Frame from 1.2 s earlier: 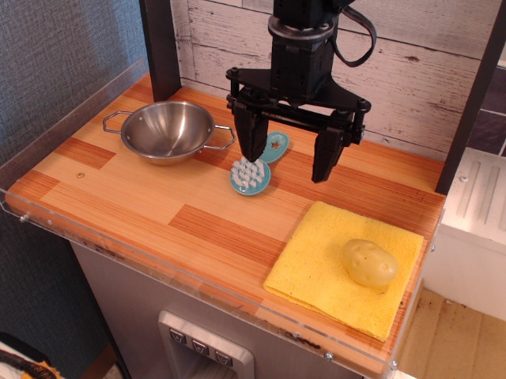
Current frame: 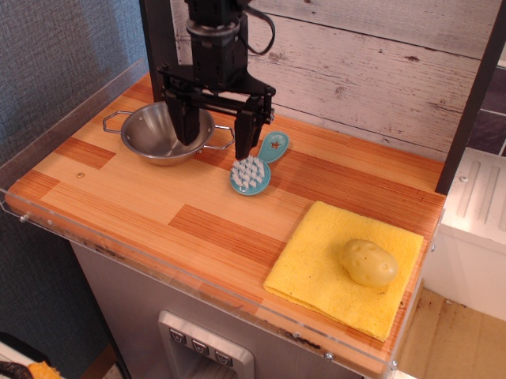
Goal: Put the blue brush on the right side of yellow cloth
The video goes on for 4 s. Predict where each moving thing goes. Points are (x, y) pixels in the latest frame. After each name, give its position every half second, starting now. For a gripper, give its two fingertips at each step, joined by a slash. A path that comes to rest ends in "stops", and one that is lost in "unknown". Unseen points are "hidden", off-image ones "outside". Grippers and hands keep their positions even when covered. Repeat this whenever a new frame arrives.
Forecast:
blue brush with white bristles: (258, 165) (259, 164) (260, 158) (262, 153) (281, 122) (245, 176) (226, 220) (236, 227) (242, 231)
black robot gripper: (187, 143)/(241, 158) (208, 162)/(262, 175) (224, 172)/(276, 187) (228, 174)/(264, 186) (241, 147)/(275, 159) (206, 203)/(241, 214) (188, 250)/(225, 261) (173, 210)/(227, 225) (160, 157)/(225, 171)

